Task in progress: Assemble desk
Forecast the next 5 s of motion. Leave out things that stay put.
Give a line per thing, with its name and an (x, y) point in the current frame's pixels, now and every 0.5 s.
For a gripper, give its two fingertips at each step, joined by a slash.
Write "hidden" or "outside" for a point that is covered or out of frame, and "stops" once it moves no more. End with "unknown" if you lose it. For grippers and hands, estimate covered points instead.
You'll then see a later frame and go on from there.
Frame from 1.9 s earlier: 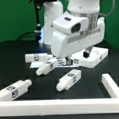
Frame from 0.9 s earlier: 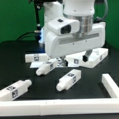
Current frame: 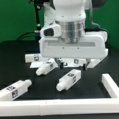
white desk leg: (70, 80) (70, 80) (71, 80) (60, 68) (53, 62) (31, 59) (25, 60) (21, 65) (17, 68) stops
gripper: (64, 69)/(84, 70) (64, 75)/(83, 77) (69, 78)/(79, 79) (59, 68)/(67, 68) (49, 60)/(57, 60) (31, 58)/(38, 57) (22, 59)/(30, 59) (14, 66)/(22, 65) (11, 67)/(24, 65) (32, 52)/(49, 49) (38, 55)/(55, 52)

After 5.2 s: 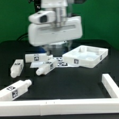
white desk top: (86, 56) (86, 56) (86, 56) (86, 57) (86, 57) (86, 57) (86, 57) (88, 55) (90, 53) (93, 50) (91, 51)
gripper: (53, 55)/(68, 52) (62, 55)/(75, 51) (76, 56)/(87, 53) (75, 62)/(85, 58) (75, 62)/(85, 58) (75, 62)/(85, 58) (71, 64)/(81, 60) (71, 66)/(80, 62) (75, 64)/(77, 63) (69, 53)/(70, 53) (69, 52)/(70, 52)

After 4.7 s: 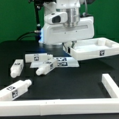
white desk top: (94, 49) (89, 52) (85, 55) (82, 57) (74, 68) (70, 75) (73, 80) (75, 86) (75, 89) stops
gripper: (69, 52)/(70, 52) (62, 52)/(63, 51) (59, 51)/(60, 51) (46, 59)/(48, 59) (44, 63)/(45, 63) (37, 74)/(38, 73) (39, 81)/(40, 81) (39, 88)/(40, 88) (39, 91)/(40, 91) (39, 92)/(40, 92) (31, 81)/(44, 81)

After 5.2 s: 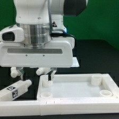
white desk leg: (47, 67) (47, 67) (47, 67) (47, 67) (48, 67) (48, 67) (49, 67) (65, 62) (71, 63) (76, 63) (78, 64)
gripper: (27, 79)/(47, 80) (29, 67)/(49, 68) (31, 63)/(51, 64) (35, 63)/(53, 63) (37, 66)/(53, 67) (39, 67)/(54, 69) (45, 67)/(51, 68) (61, 63)/(68, 63) (74, 64)/(80, 62) (75, 65)/(81, 62) (83, 65)/(86, 62)

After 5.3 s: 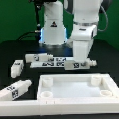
white desk leg: (80, 64) (75, 66) (80, 66) (84, 66) stops
gripper: (84, 65)/(85, 62) (82, 65)/(79, 63) (87, 63)/(81, 63) (93, 63)/(82, 63) (96, 60)/(81, 61) (102, 56)/(90, 57) (97, 59)/(93, 57) (94, 59)/(100, 57) (86, 59)/(101, 57) (85, 59)/(103, 57) (78, 64)/(96, 64)

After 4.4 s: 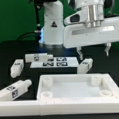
white desk leg: (85, 66) (85, 66) (85, 66) (85, 66) (85, 66) (85, 66) (85, 66) (85, 65) (85, 59) (86, 53) (90, 51)
gripper: (85, 59)/(103, 57) (79, 62)/(97, 61) (79, 65)/(96, 65) (78, 59)/(94, 62) (75, 64)/(92, 63) (74, 65)/(90, 66) (74, 66)/(90, 67) (76, 66)/(90, 69) (80, 67)/(86, 68) (79, 53)/(86, 53) (80, 51)/(88, 51)

